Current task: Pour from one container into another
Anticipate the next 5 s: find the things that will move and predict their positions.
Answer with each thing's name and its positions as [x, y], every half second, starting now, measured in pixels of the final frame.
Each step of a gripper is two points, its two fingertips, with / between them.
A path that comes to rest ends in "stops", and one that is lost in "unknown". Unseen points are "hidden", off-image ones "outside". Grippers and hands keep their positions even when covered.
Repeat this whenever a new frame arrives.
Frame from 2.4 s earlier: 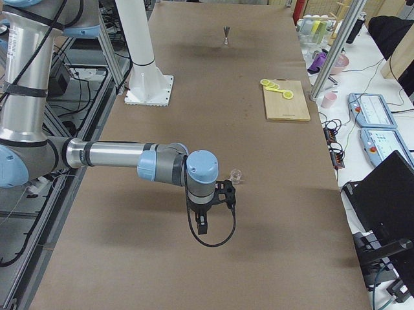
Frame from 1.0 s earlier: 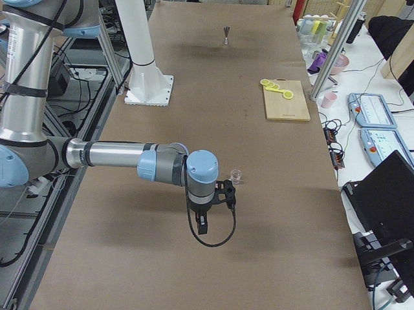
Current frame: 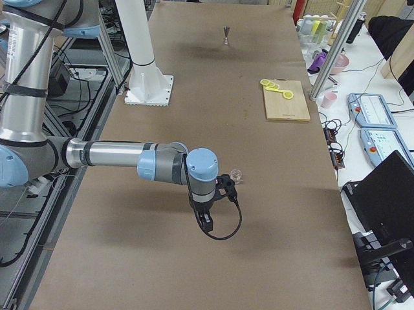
robot's left gripper: outside outside outside outside outside outside [252, 7]/[249, 13] [245, 12]/[242, 19] [236, 12]/[232, 18] [233, 16]/[229, 22] [234, 23]/[231, 30]
robot's right gripper: [198, 205]/[205, 228] [198, 205]/[207, 227] [198, 205]/[207, 227] [197, 205]/[206, 227] [197, 205]/[206, 228] [195, 212]/[202, 235] [200, 211]/[209, 233] [206, 205]/[218, 225] [214, 197]/[229, 214] [232, 187]/[250, 200] [236, 184]/[255, 193]

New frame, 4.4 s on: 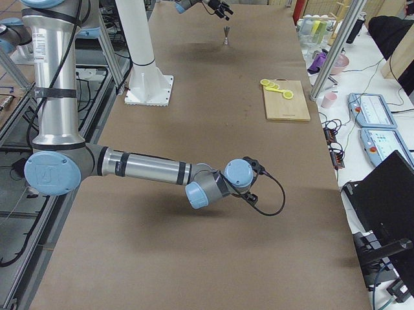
robot's left gripper: [233, 15]/[229, 21] [234, 23]/[231, 29] [234, 27]/[231, 33] [234, 29]/[231, 35] [234, 29]/[231, 35] [234, 29]/[231, 34] [233, 26]/[230, 31] [231, 25]/[227, 30] [229, 27]/[226, 33] [227, 32]/[224, 38] [225, 33]/[222, 38]
robot's right gripper: [231, 187]/[248, 200] [236, 185]/[255, 195] [235, 172]/[251, 182] [231, 165]/[248, 175] [228, 169]/[246, 177] [227, 171]/[245, 178] [226, 171]/[243, 178] [226, 173]/[243, 180] [227, 173]/[244, 180] stops

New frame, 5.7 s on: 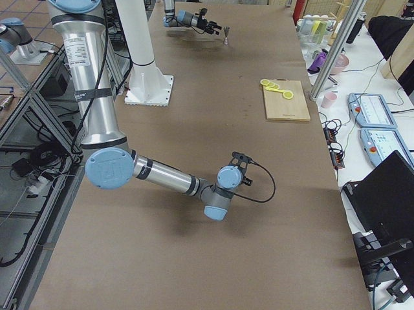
robot's right gripper: [230, 173]/[246, 180] [233, 174]/[244, 179] [235, 171]/[244, 175] [236, 163]/[245, 166] [239, 157]/[248, 160] [243, 140]/[253, 144] [244, 128]/[254, 132] [243, 118]/[252, 122] [239, 111]/[248, 115] [239, 110]/[247, 114] [234, 107]/[242, 112]

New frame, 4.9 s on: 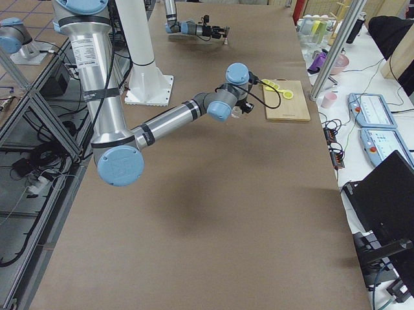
small clear glass cup: [236, 112] [237, 111] [238, 111] [239, 111] [241, 110] [242, 110] [242, 110] [243, 110] [242, 108] [241, 105] [240, 101]
steel double-cone jigger: [226, 36] [226, 36] [226, 36] [226, 36] [226, 35] [227, 34] [228, 33] [229, 30] [230, 34] [231, 40] [232, 44]
robot's left gripper: [226, 32]/[226, 37] [227, 32]/[227, 38] [227, 33]/[227, 38] [227, 34]/[228, 39] [228, 37]/[228, 38] [229, 36]/[229, 37] [229, 35]/[229, 36] [231, 32]/[230, 33] [228, 36]/[227, 38] [229, 42]/[228, 43] [234, 52]/[232, 53]
robot's right gripper: [235, 108]/[244, 112] [232, 108]/[241, 112] [237, 108]/[246, 112] [237, 107]/[246, 111] [239, 106]/[248, 110] [240, 106]/[249, 110] [240, 106]/[249, 111] [242, 107]/[251, 111] [240, 106]/[249, 111] [238, 103]/[247, 107] [237, 98]/[246, 101]

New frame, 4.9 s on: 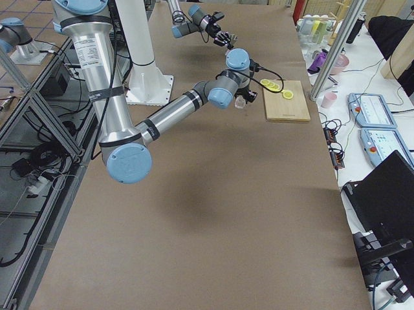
small clear glass cup: [240, 103] [239, 98] [238, 92] [238, 87] [240, 82] [241, 80] [242, 79] [240, 77] [237, 76] stops
steel double-cone jigger: [232, 44] hidden hidden hidden hidden hidden [234, 77] stops
robot's left gripper: [233, 49]/[231, 50] [240, 61]/[237, 62] [248, 68]/[246, 68] [248, 76]/[245, 77] [244, 80]/[240, 80] [238, 82]/[234, 82] stops
robot's right gripper: [238, 99]/[247, 102] [235, 95]/[244, 98] [235, 90]/[244, 92] [235, 86]/[244, 88] [237, 81]/[246, 83] [239, 79]/[248, 80] [239, 78]/[248, 80] [237, 77]/[246, 78] [234, 77]/[242, 79] stops

